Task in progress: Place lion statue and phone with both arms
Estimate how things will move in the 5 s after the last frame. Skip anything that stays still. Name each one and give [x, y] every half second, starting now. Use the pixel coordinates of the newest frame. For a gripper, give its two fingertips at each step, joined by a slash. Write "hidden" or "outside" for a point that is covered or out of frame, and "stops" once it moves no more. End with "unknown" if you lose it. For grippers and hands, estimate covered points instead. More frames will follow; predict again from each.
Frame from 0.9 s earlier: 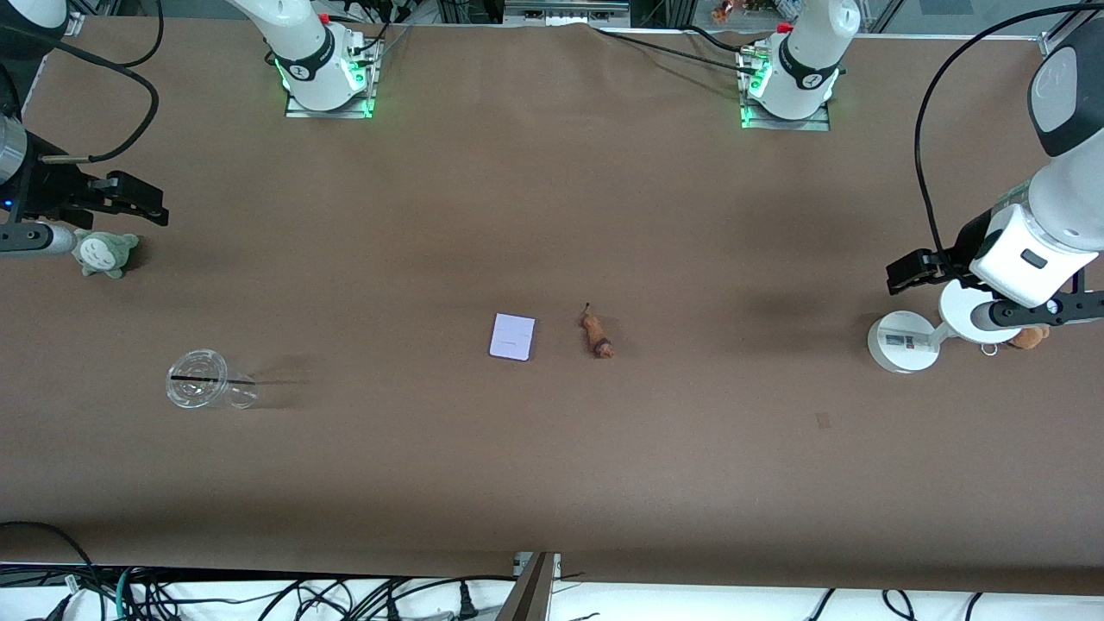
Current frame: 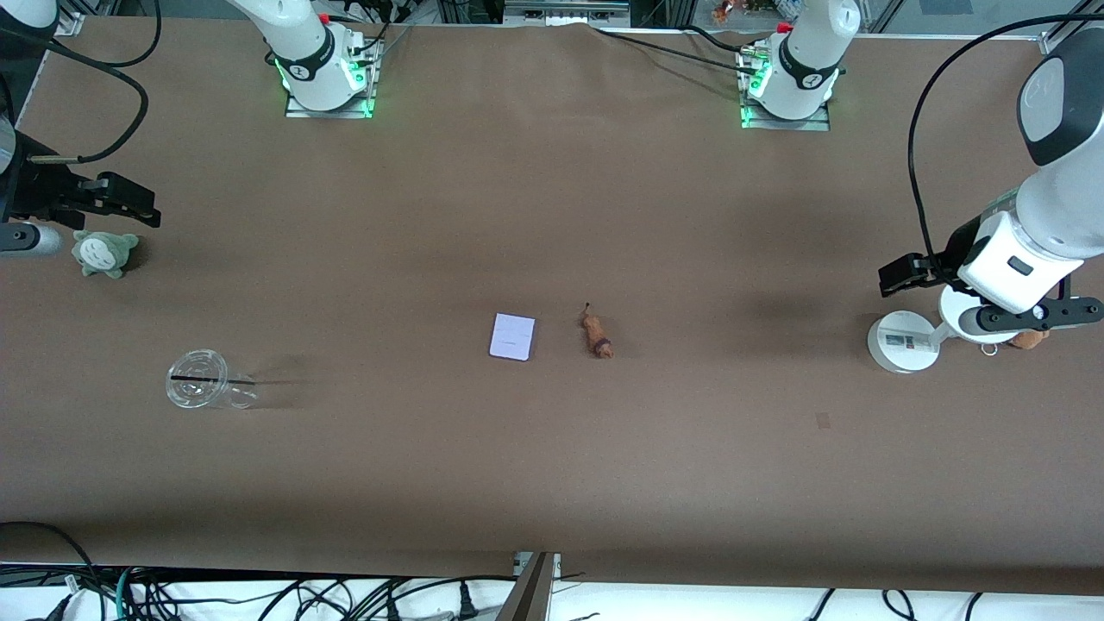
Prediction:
small brown lion statue: [597, 333] [597, 333] [597, 333] [597, 333] hidden hidden hidden [712, 354] [754, 359] [797, 364] [837, 369]
robot's left gripper: [884, 290]/[949, 284] [824, 313]/[885, 302] [721, 352]/[768, 327] [635, 358]/[674, 330] [583, 343]/[619, 313] [583, 355]/[614, 327] [629, 362]/[642, 352] [721, 381]/[737, 373] [807, 381]/[826, 378] [831, 393]/[849, 393] [827, 393]/[844, 394]
robot's right gripper: [87, 224]/[156, 222] [88, 225]/[157, 222] [89, 226]/[158, 223] [89, 227]/[158, 224] [91, 228]/[159, 225] [110, 251]/[176, 248] [172, 294]/[234, 290] [332, 333]/[386, 336] [463, 327]/[508, 339] [480, 329]/[524, 340] [491, 326]/[533, 336]

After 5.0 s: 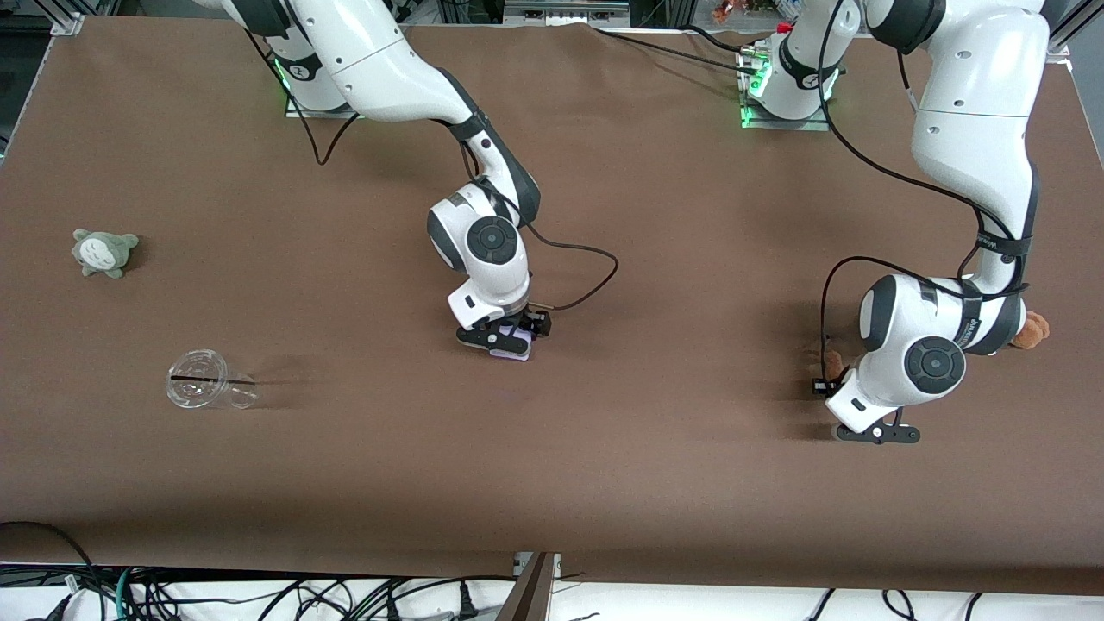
lavender folded phone: [512, 336] [486, 359] [420, 386] [339, 404] [306, 401] [307, 395] [297, 395] stops
robot's left gripper: [827, 393]/[844, 394] [822, 392]/[855, 393] [873, 361]/[929, 363] [938, 296]/[1007, 296] [963, 202]/[1038, 208] [954, 217]/[1027, 223] [950, 221]/[1021, 227] [937, 227]/[1006, 231] [940, 237]/[1009, 240] [940, 238]/[1009, 242] [930, 239]/[999, 244]
robot's right gripper: [491, 326]/[533, 336] [489, 334]/[526, 340] [389, 394]/[430, 395] [322, 398]/[363, 397] [284, 396]/[325, 394] [287, 392]/[327, 389] [277, 391]/[319, 389] [256, 407]/[307, 404] [191, 361]/[253, 358] [149, 273]/[216, 269] [96, 224]/[168, 221]

